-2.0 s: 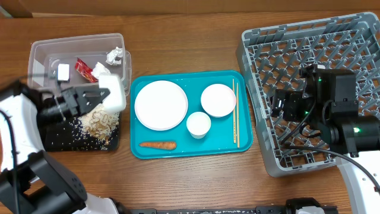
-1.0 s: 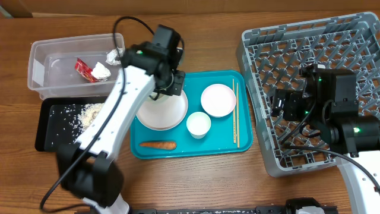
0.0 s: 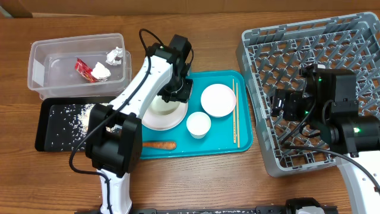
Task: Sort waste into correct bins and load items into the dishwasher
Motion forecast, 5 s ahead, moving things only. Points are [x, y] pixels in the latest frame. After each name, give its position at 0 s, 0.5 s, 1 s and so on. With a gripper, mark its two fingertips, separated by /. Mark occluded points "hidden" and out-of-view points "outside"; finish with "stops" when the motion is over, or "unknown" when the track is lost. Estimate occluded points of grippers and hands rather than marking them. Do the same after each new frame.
white cup: [198, 125] [198, 125] [196, 124] [198, 124] [200, 125] [201, 125] [207, 112] [217, 89] [228, 66] [239, 68] [242, 70]
robot's left gripper: [176, 100]/[186, 101] [180, 103]/[191, 104] [186, 124]/[193, 126] [188, 119]/[196, 121] [188, 110]/[200, 113] [189, 124]/[192, 124] [190, 100]/[190, 100] [203, 55]/[203, 55] [219, 63]/[219, 63] [231, 72]/[231, 72] [232, 72]/[232, 72]
robot's right gripper: [270, 98]/[302, 100] [270, 98]/[302, 100] [270, 98]/[302, 100] [270, 99]/[302, 101] [270, 99]/[302, 101] [270, 99]/[302, 101] [276, 85]/[309, 88] [235, 81]/[250, 67] [233, 88]/[241, 67] [233, 87]/[240, 65] [234, 84]/[240, 67]

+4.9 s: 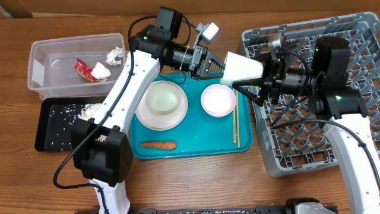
white cup: [242, 70] [241, 70] [236, 72] [280, 55] [355, 86] [371, 109] [368, 117] [366, 119] [364, 118] hidden [365, 117]
robot's left gripper: [232, 72]/[232, 72] [232, 72]/[232, 72] [226, 74]/[226, 73] [172, 61]/[174, 60] [155, 72]/[160, 71] [140, 69]/[145, 69] [139, 70]/[144, 69] [139, 71]/[144, 70] [139, 71]/[144, 70] [148, 71]/[159, 71] [145, 77]/[157, 76]
robot's right gripper: [234, 85]/[240, 66] [235, 83]/[239, 68] [232, 82]/[240, 73] [273, 65]/[290, 65] [357, 81]/[375, 95] [366, 106]/[379, 124] [361, 111]/[374, 128] [360, 110]/[379, 134] [355, 101]/[373, 127] [307, 60]/[332, 72] [232, 83]/[256, 82]

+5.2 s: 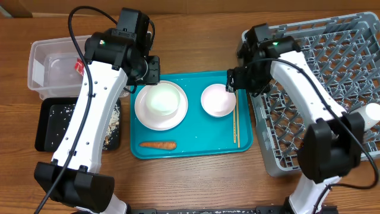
pale pink bowl: [218, 100] [218, 100] [218, 100] [222, 92] [232, 72] [340, 32] hidden hidden hidden hidden hidden
robot's right gripper: [228, 90]/[249, 90] [224, 100]/[243, 100] [226, 105]/[241, 106] [234, 104]/[235, 104] [245, 80]/[245, 80] [346, 16]/[346, 16] outside outside [374, 60]/[374, 60] [349, 59]/[369, 69] [280, 49]/[309, 55]

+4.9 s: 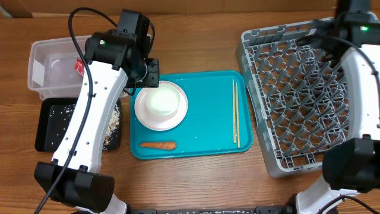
wooden chopstick: [234, 111] [234, 111] [234, 111] [234, 111] [232, 110] [228, 110] [226, 106] [227, 94] [273, 82] [273, 97] [271, 107]
robot's left gripper: [140, 81]/[155, 80] [118, 81]/[134, 76] [107, 83]/[123, 76] stops
robot's right gripper: [308, 37]/[338, 47] [227, 75]/[255, 74] [211, 104]/[235, 102] [213, 117]/[237, 116] [218, 121]/[236, 121] [225, 121]/[229, 121] [226, 122]/[227, 122] [232, 102]/[232, 102] [277, 98]/[277, 98] [277, 112]/[277, 112] [270, 115]/[281, 111]

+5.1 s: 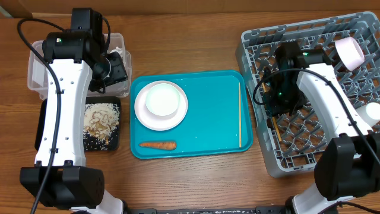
wooden chopstick: [240, 115] [240, 115] [240, 115] [240, 115] [240, 115] [239, 115] [236, 115] [233, 112] [240, 95] [270, 73] [275, 87]
robot's right gripper: [270, 115]/[282, 112] [244, 89]/[259, 86] [218, 110]/[244, 108] [227, 123]/[248, 122] [228, 128]/[248, 127] [227, 133]/[244, 131] [234, 132]/[238, 132] [237, 132]/[237, 132] [239, 106]/[239, 106] [282, 92]/[282, 92] [278, 110]/[278, 109]

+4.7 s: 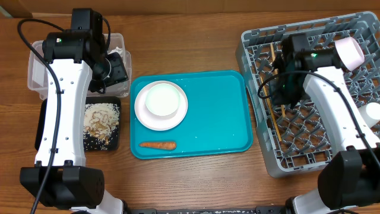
white bowl: [163, 99] [163, 99] [163, 99] [163, 99] [163, 99] [163, 100] [164, 102] [167, 105] [194, 87] [231, 63] hidden
wooden chopstick: [277, 80] [274, 92] [265, 93] stops
robot's right gripper: [281, 101]/[281, 101] [276, 109]/[280, 109] [272, 110]/[283, 108] [252, 73]/[272, 71] [188, 96]/[200, 91] [174, 106]/[184, 103] [180, 104]/[181, 104] [183, 103]/[183, 103] [204, 83]/[204, 83] [299, 47]/[299, 47] [379, 28]/[379, 28]

